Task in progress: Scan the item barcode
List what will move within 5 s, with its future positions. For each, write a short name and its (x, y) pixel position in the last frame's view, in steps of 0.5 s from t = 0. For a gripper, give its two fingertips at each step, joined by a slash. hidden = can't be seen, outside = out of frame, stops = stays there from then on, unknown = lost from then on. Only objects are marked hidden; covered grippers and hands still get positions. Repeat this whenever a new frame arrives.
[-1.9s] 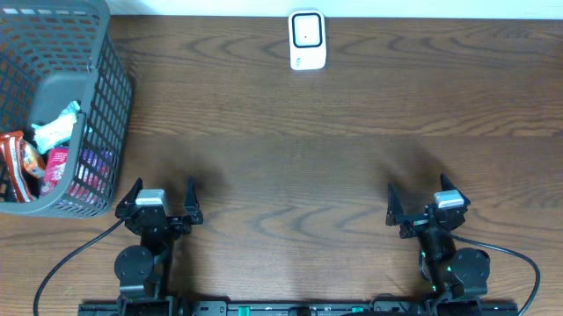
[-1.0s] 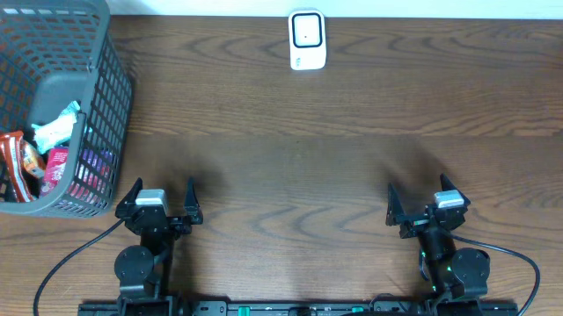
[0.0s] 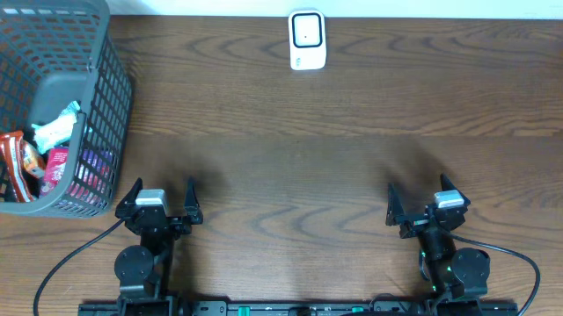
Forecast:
pink and purple pack: (77, 174) (77, 174) (77, 174) (77, 174) (77, 174) (77, 174) (77, 174) (77, 174) (75, 177) (73, 178) (32, 127)
robot's left gripper: (142, 179)/(190, 179) (182, 178)/(221, 189) (179, 175)/(216, 214) (103, 118)/(162, 132) outside/(34, 7) outside/(7, 74) (8, 150)/(42, 111) (47, 176)/(76, 141) (65, 184)/(88, 157) (78, 178)/(79, 176) (6, 115)/(7, 113)

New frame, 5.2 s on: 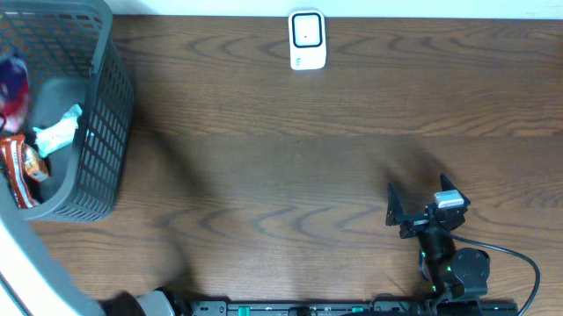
pink and purple pack: (5, 93) (146, 46) (279, 85) (309, 124) (327, 147) stops
light teal packet: (58, 132) (58, 132) (58, 132) (58, 132) (58, 132) (58, 132) (58, 132) (58, 132) hidden (32, 56) (129, 69)
robot's left gripper: outside (170, 33)/(172, 32) (303, 92)/(305, 92) (297, 122)/(338, 128) (132, 38)/(179, 16) outside/(26, 59) (34, 137)/(59, 99) (54, 142)/(74, 108) (71, 136)/(72, 134) (54, 98)/(56, 94) (81, 30)/(84, 26)

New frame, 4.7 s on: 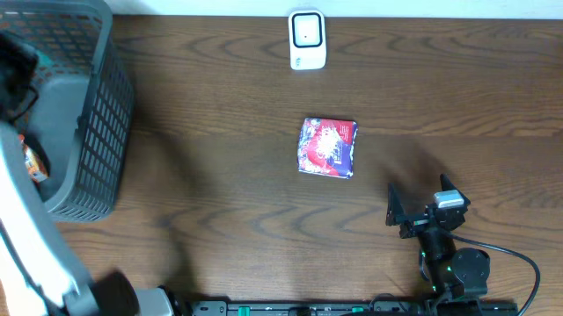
pink and purple pack: (327, 147) (327, 147) (327, 147) (333, 144) (339, 140) stops
light teal packet: (32, 56) (194, 77) (304, 145) (317, 148) (330, 151) (329, 149) (329, 149) (329, 149) (333, 153) (326, 157) (306, 158)
robot's left gripper: (20, 53)/(22, 48) (191, 48)/(196, 46) (301, 136)/(306, 137) (294, 167)/(316, 173) (322, 159)/(343, 163) (319, 138)/(341, 138) (260, 105)/(284, 101) (290, 128)/(315, 125) (318, 156)/(347, 151) (320, 151)/(322, 151) (283, 117)/(285, 117)

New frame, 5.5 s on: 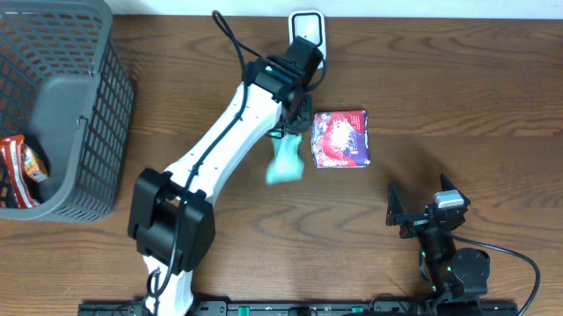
light teal packet: (286, 159) (283, 173) (282, 179) stops
robot's left gripper: (279, 121)/(296, 122) (257, 92)/(288, 92) (49, 45)/(79, 19) outside/(13, 89) outside/(19, 111) (14, 165)/(39, 146) (9, 162)/(35, 144) (17, 175)/(43, 158) (34, 176)/(38, 174) (22, 92)/(26, 88) (109, 60)/(115, 57)

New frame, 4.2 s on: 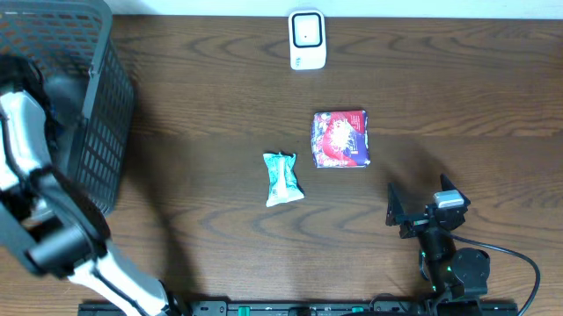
long red snack bar: hidden hidden (220, 77) (277, 131) (296, 125) (297, 120) stops
small orange packet: hidden hidden (238, 90) (288, 134) (305, 154) stops
robot's left gripper: (25, 153)/(29, 150) (34, 53)/(39, 48) (196, 84)/(202, 82) (290, 130)/(298, 130) (278, 134)/(310, 133) (239, 119)/(274, 114) (229, 124)/(265, 119) (231, 141)/(267, 137) (221, 148)/(259, 147) (186, 162)/(233, 158) (186, 162)/(233, 158)
robot's right gripper: (390, 184)/(437, 176) (390, 184)/(437, 176) (390, 184)/(437, 176) (390, 184)/(437, 176) (390, 184)/(437, 176) (390, 184)/(437, 176) (390, 184)/(437, 176) (390, 184)/(437, 176) (390, 184)/(437, 176) (390, 184)/(437, 176) (360, 206)/(384, 188)

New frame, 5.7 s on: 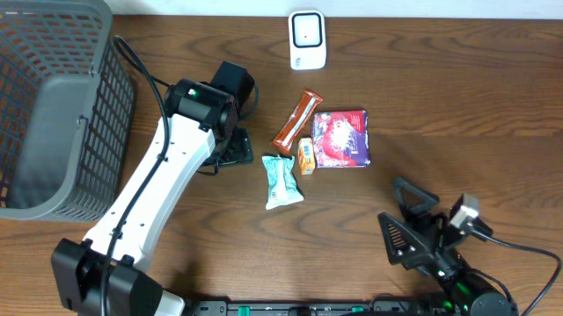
pink and purple pack: (340, 139) (340, 139) (340, 139) (340, 139) (340, 139) (332, 130) (322, 120) (311, 110) (315, 80) (318, 51) (321, 27)
robot's right gripper: (381, 213)/(392, 181) (382, 160)/(419, 146) (370, 140)/(411, 139) (360, 134)/(398, 135) (344, 136)/(365, 141) (349, 145)/(349, 145) (345, 110)/(345, 110) (315, 122)/(315, 122) (319, 112)/(319, 112) (322, 59)/(322, 59) (328, 28)/(328, 28)

